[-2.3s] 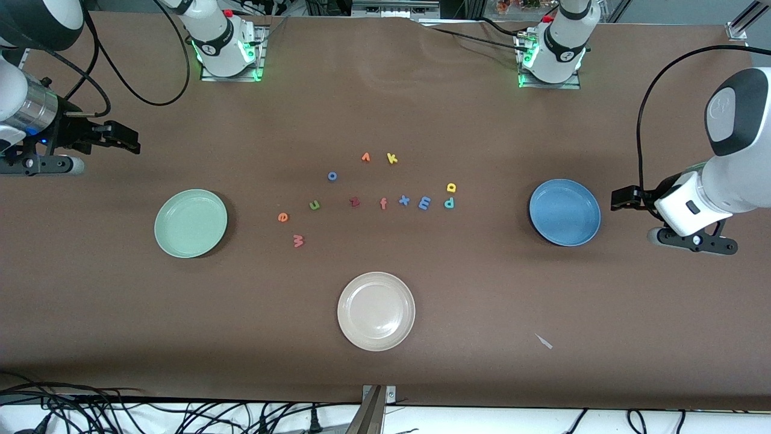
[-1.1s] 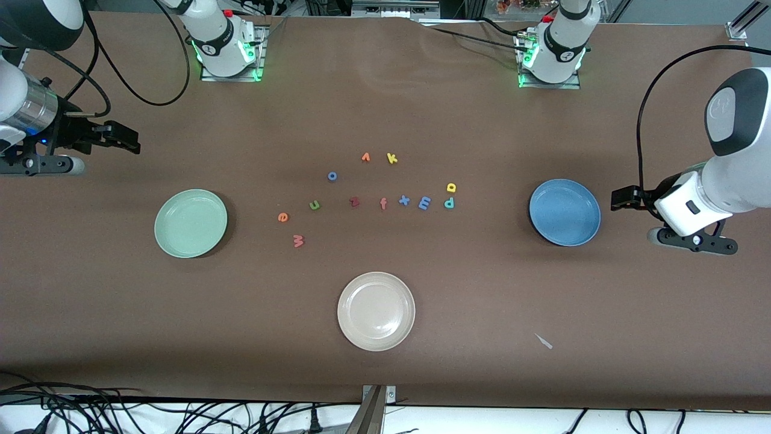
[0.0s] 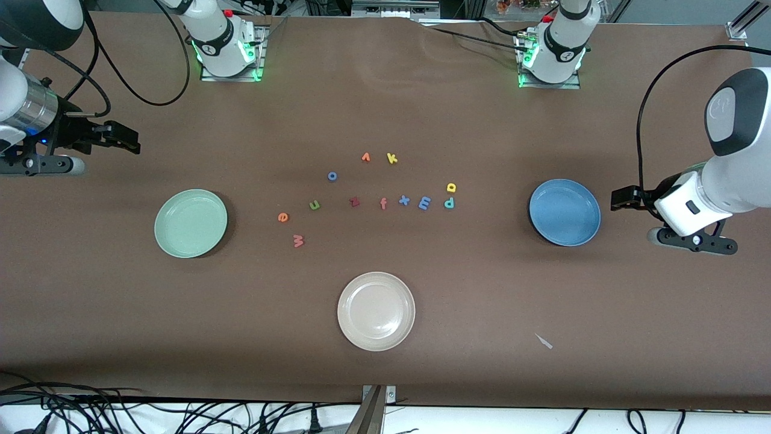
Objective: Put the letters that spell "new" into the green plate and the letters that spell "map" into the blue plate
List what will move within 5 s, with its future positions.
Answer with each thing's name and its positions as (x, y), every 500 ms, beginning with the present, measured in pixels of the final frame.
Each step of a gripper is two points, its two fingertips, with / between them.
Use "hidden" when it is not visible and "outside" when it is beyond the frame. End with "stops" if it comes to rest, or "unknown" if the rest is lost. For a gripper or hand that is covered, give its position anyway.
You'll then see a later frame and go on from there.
robot's left gripper: (614, 204)/(656, 209) (612, 203)/(655, 209) (612, 203)/(655, 209) (612, 204)/(654, 210) (610, 204)/(653, 210) (554, 206)/(594, 205) (492, 198)/(528, 192) (446, 192)/(475, 185) (441, 188)/(467, 182) (439, 187)/(462, 182) (439, 188)/(455, 184)
robot's right gripper: (93, 150)/(137, 150) (93, 150)/(137, 150) (95, 151)/(139, 150) (105, 155)/(148, 154) (131, 161)/(174, 157) (154, 172)/(196, 165) (187, 184)/(226, 181) (230, 194)/(264, 196) (256, 201)/(287, 208) (262, 203)/(291, 211) (268, 208)/(295, 215)

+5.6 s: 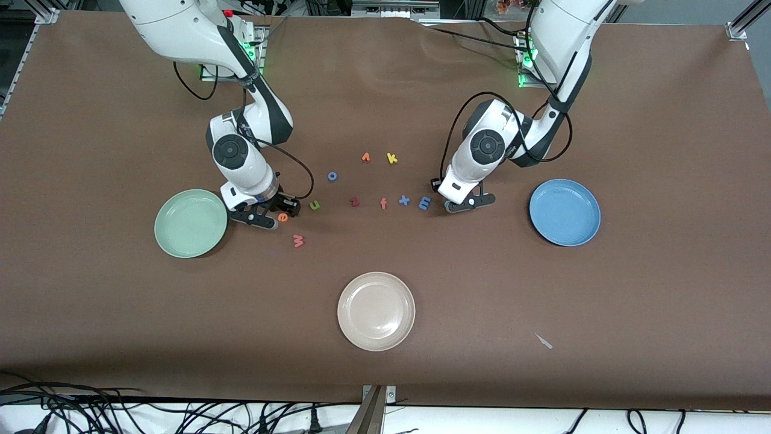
orange letter e: (283, 217) (283, 217) (282, 217) (281, 217) (279, 218) (279, 218) (275, 220) (248, 220) (214, 221) (201, 224) (201, 223)
robot's left gripper: (439, 188)/(453, 184) (440, 187)/(450, 185) (441, 187)/(450, 184) (471, 186)/(481, 184) (538, 200)/(549, 198) (547, 198)/(560, 197) (529, 201)/(561, 197) (462, 198)/(490, 190) (435, 201)/(461, 193) (437, 200)/(459, 195) (438, 203)/(455, 198)
robot's right gripper: (273, 209)/(293, 215) (274, 210)/(291, 215) (275, 211)/(289, 215) (275, 212)/(288, 215) (276, 213)/(287, 216) (277, 214)/(286, 216) (277, 215)/(285, 217) (243, 217)/(253, 218) (198, 215)/(208, 214) (181, 217)/(202, 214) (203, 224)/(236, 221)

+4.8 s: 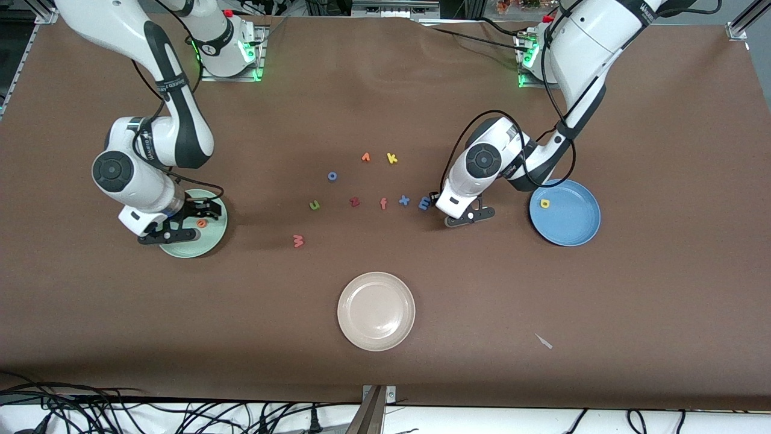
pink letter w: (298, 240) (298, 240) (298, 240) (298, 240) (298, 240) (298, 240) hidden hidden hidden hidden (201, 246)
robot's left gripper: (437, 201)/(457, 196) (439, 203)/(453, 199) (443, 202)/(451, 200) (468, 208)/(477, 205) (543, 208)/(553, 207) (573, 205)/(582, 204) (561, 207)/(585, 206) (495, 197)/(528, 192) (426, 194)/(456, 189) (415, 200)/(438, 196) (415, 200)/(436, 197)
robot's right gripper: (182, 220)/(214, 217) (226, 228)/(259, 224) (266, 235)/(297, 233) (277, 241)/(308, 239) (286, 241)/(307, 239) (293, 242)/(302, 241) (287, 244)/(296, 243) (239, 240)/(248, 238) (205, 223)/(215, 220) (187, 224)/(215, 219) (240, 215)/(272, 212)

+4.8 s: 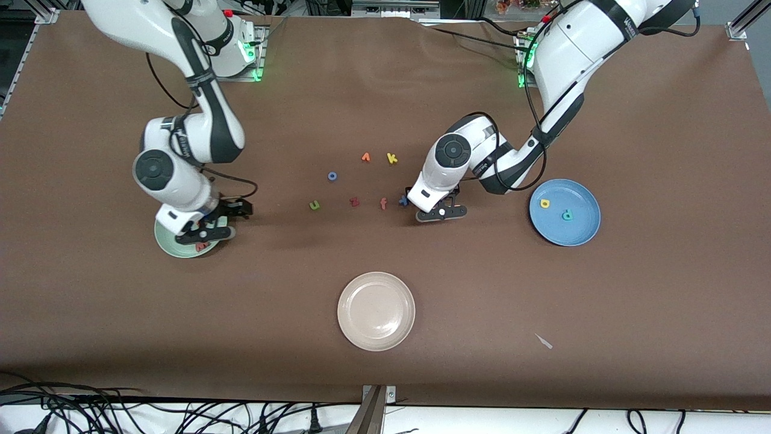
green letter n: (314, 205) (314, 205) (314, 205) hidden hidden hidden hidden hidden hidden hidden (190, 225)
robot's left gripper: (414, 201)/(437, 198) (416, 200)/(434, 197) (421, 201)/(430, 199) (433, 202)/(442, 200) (493, 201)/(503, 199) (563, 205)/(573, 203) (558, 202)/(573, 201) (580, 218)/(617, 211) (626, 214)/(669, 206) (629, 212)/(675, 208) (641, 210)/(685, 207)
robot's right gripper: (211, 221)/(244, 216) (262, 210)/(294, 207) (285, 209)/(316, 205) (298, 209)/(326, 204) (304, 210)/(323, 207) (305, 210)/(322, 207) (308, 209)/(320, 207) (303, 210)/(312, 208) (250, 219)/(259, 218) (180, 219)/(189, 216) (172, 227)/(196, 221)

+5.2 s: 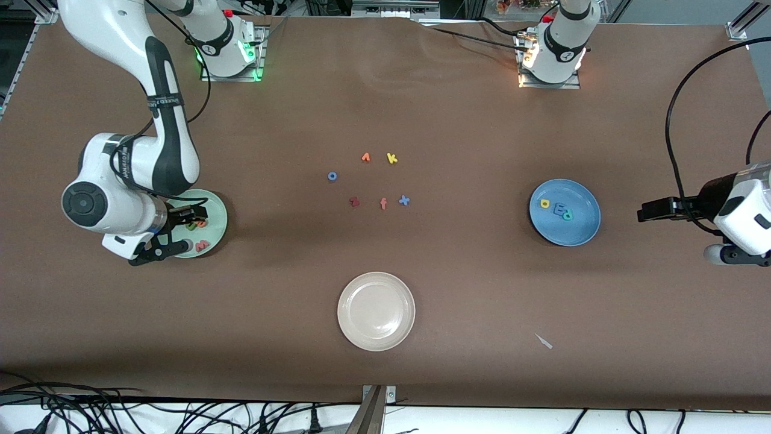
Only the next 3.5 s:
robot's left gripper: (640, 214)/(684, 213) (629, 211)/(674, 213) (626, 206)/(669, 209) (623, 206)/(666, 209) stops
robot's right gripper: (168, 227)/(201, 218) (171, 204)/(208, 196) (177, 197)/(216, 188) (121, 173)/(169, 163) (87, 151)/(137, 146) (74, 155)/(122, 152) (77, 161)/(125, 159) (77, 164)/(124, 162)

